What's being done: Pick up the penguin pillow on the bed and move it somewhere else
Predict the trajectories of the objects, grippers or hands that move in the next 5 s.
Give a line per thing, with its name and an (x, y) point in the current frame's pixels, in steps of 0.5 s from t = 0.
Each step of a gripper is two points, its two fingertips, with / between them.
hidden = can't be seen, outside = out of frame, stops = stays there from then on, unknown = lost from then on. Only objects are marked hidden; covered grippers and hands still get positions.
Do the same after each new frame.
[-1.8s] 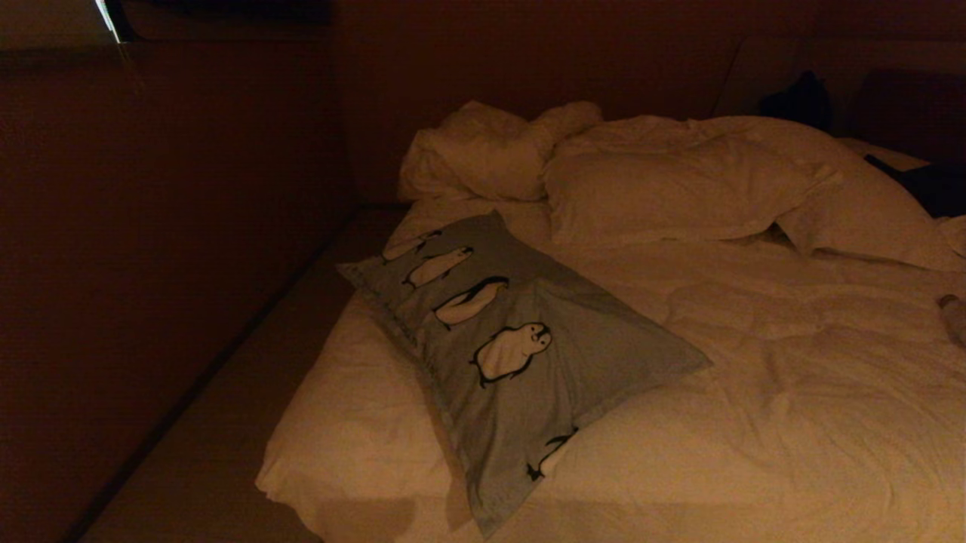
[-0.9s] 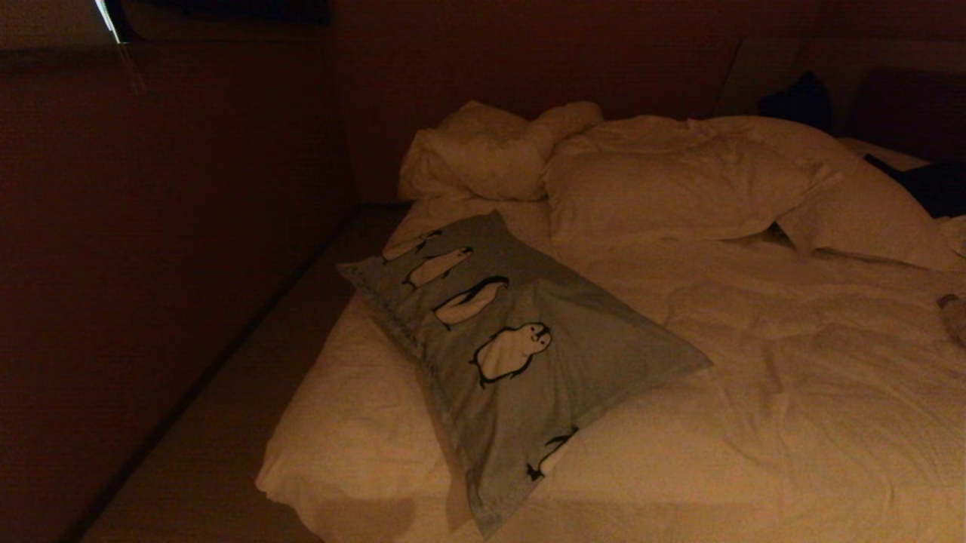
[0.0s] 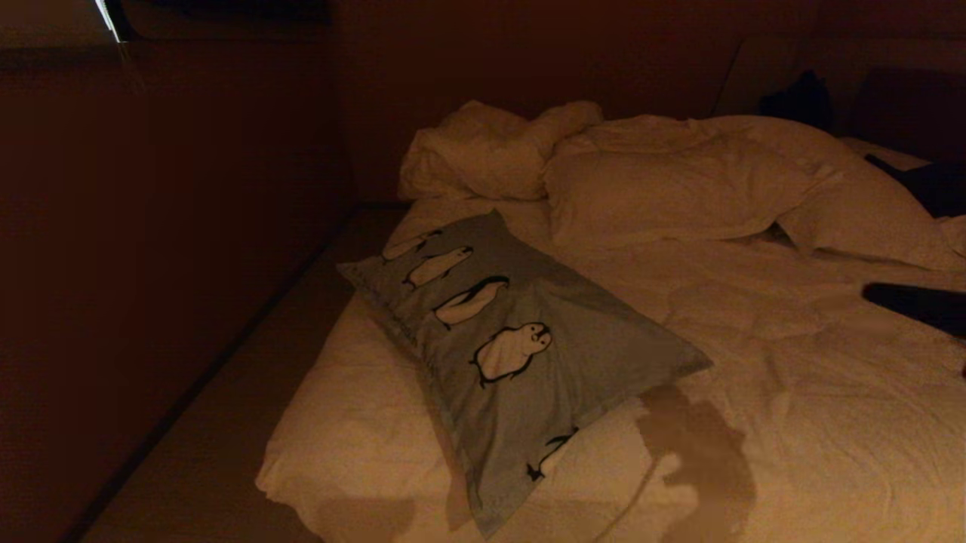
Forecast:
grey penguin pillow: (512, 344) (512, 344) (512, 344) (512, 344) (512, 344) (509, 343) (505, 338) (509, 321) (546, 300) (645, 254) (790, 188)
robot's right gripper: (852, 280)/(853, 280) (689, 243)/(690, 243) (593, 266)/(608, 264) (554, 297)/(593, 289) (515, 324)/(564, 308) (493, 365)/(544, 344) (505, 365)/(533, 353) (532, 318)/(533, 318) (573, 261)/(574, 261) (671, 175)/(672, 175) (838, 77)/(839, 77)

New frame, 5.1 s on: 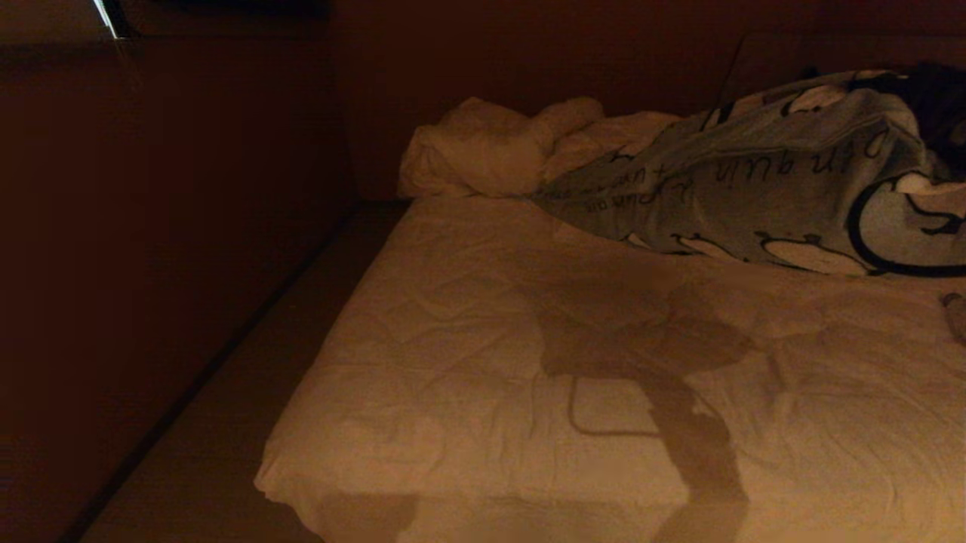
grey penguin pillow: (804, 181) (838, 161) (845, 158) (865, 152) (885, 154) (903, 166) (907, 174) (911, 176) (907, 183) (898, 189) (892, 194)
robot's right gripper: (855, 68)/(856, 69) (931, 35)/(933, 36) (937, 33)/(938, 34) outside outside outside outside outside outside outside outside

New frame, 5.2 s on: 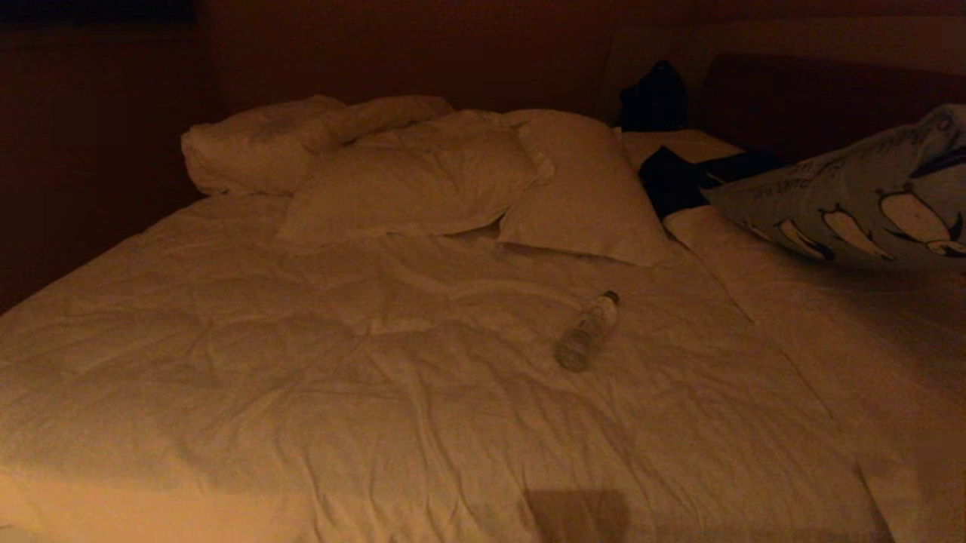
grey penguin pillow: (889, 196) (878, 165) (881, 196) (908, 200) (919, 192) (917, 192) (914, 192) (896, 188) (889, 222) (883, 246) (879, 257)

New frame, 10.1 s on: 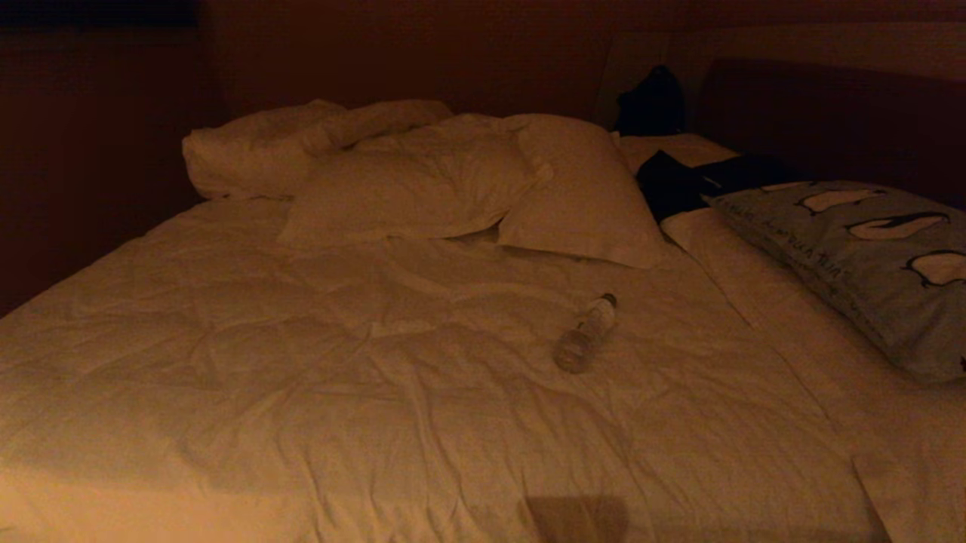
robot's right gripper: outside outside outside outside outside outside outside outside (950, 207)/(950, 207) (886, 200)/(886, 200) (891, 221)/(892, 221)

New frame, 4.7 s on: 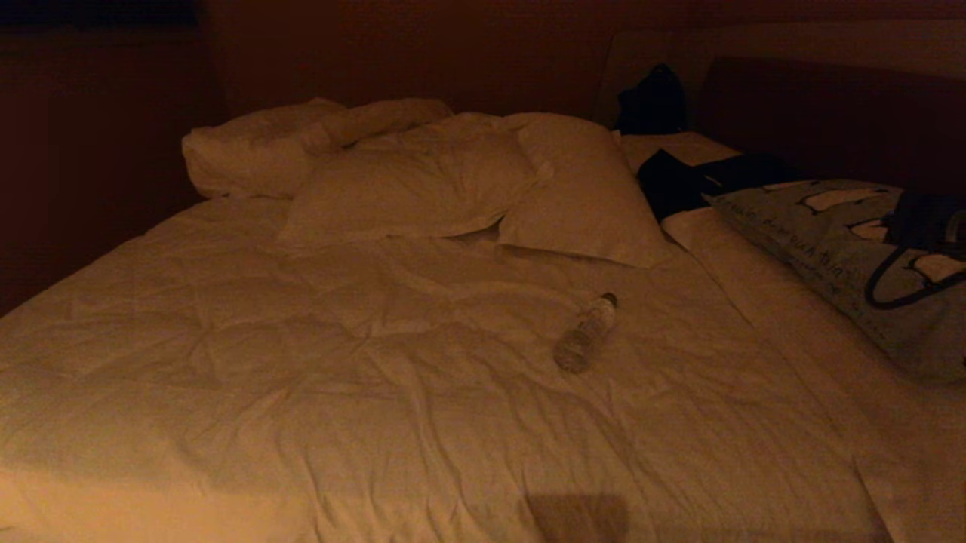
robot's right gripper: (881, 211)/(881, 211) (906, 222)/(906, 222) (933, 238)/(933, 238) (924, 258)/(924, 258) (910, 258)/(939, 265) (923, 224)/outside (908, 232)/outside (881, 266)/(956, 285) (867, 285)/(939, 303) (859, 294)/(930, 312) (869, 292)/(924, 306)

